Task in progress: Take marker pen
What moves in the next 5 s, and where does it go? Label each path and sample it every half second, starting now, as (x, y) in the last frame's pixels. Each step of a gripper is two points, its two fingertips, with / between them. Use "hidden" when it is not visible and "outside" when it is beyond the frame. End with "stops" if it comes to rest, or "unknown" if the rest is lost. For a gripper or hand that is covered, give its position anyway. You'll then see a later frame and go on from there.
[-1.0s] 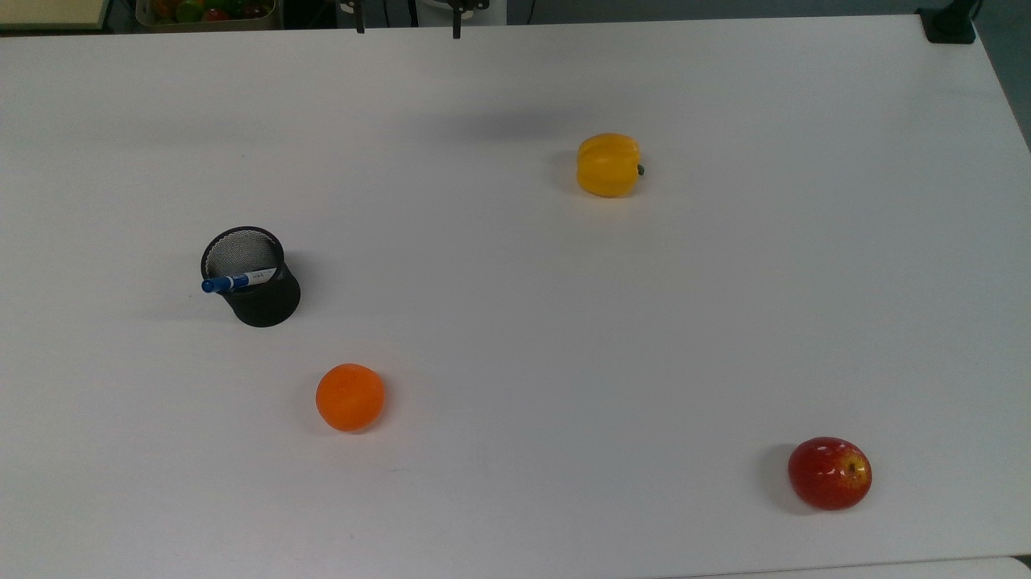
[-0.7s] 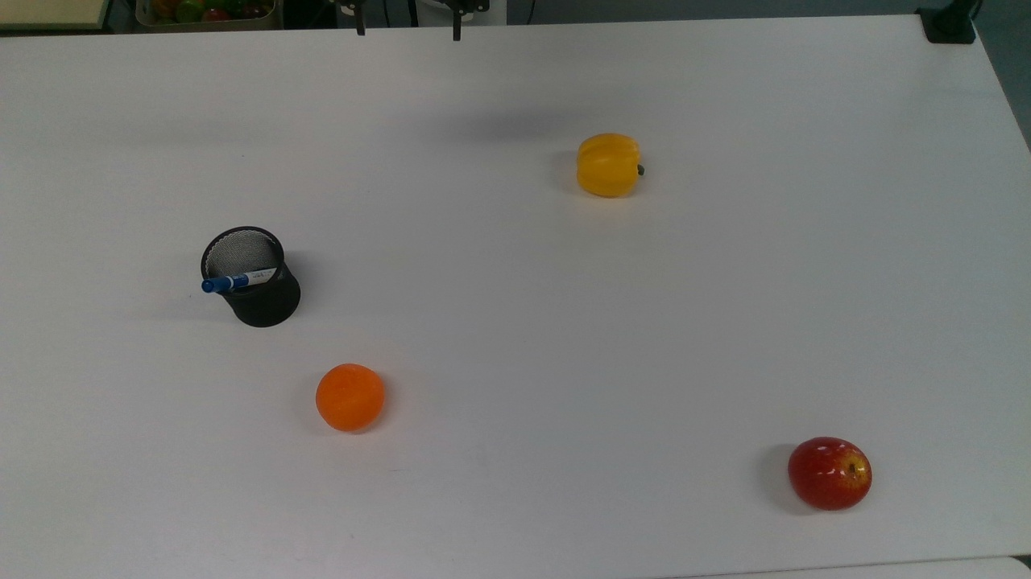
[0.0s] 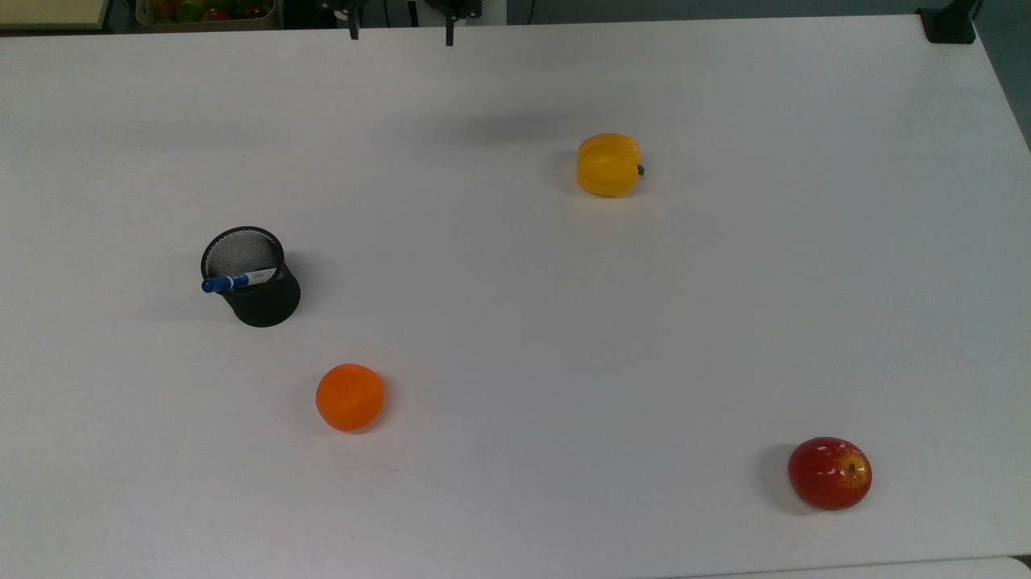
blue and white marker pen: (242, 280) (242, 280) (242, 280) (242, 280) (242, 280) (242, 280) (238, 278) (228, 274) (205, 257) (247, 219) (390, 182)
gripper: (359, 37)/(445, 43) (273, 40)/(356, 56) (204, 112)/(284, 136) (171, 188)/(244, 219) (174, 257)/(233, 284) (189, 280)/(223, 297) (201, 289)/(216, 297) (199, 291)/(212, 297) (161, 262)/(176, 269) (186, 228)/(202, 235) (381, 213)/(397, 217)

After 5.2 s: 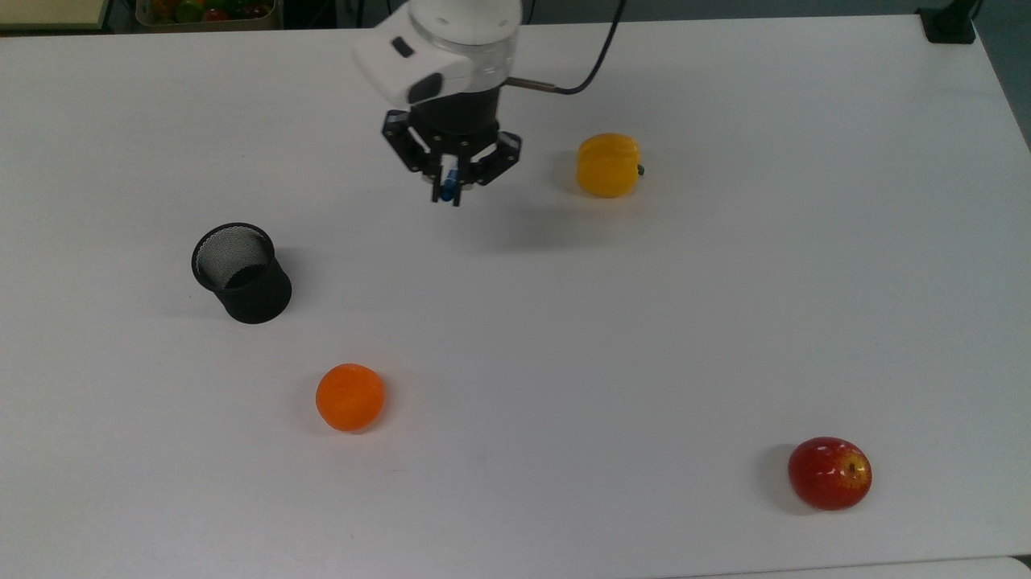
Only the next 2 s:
blue and white marker pen: (453, 166) (494, 157) (502, 183) (506, 205) (505, 212)
gripper: (439, 199)/(454, 202) (482, 189)/(497, 191) (491, 227)/(505, 229) (477, 231)/(522, 234) (465, 221)/(537, 227)

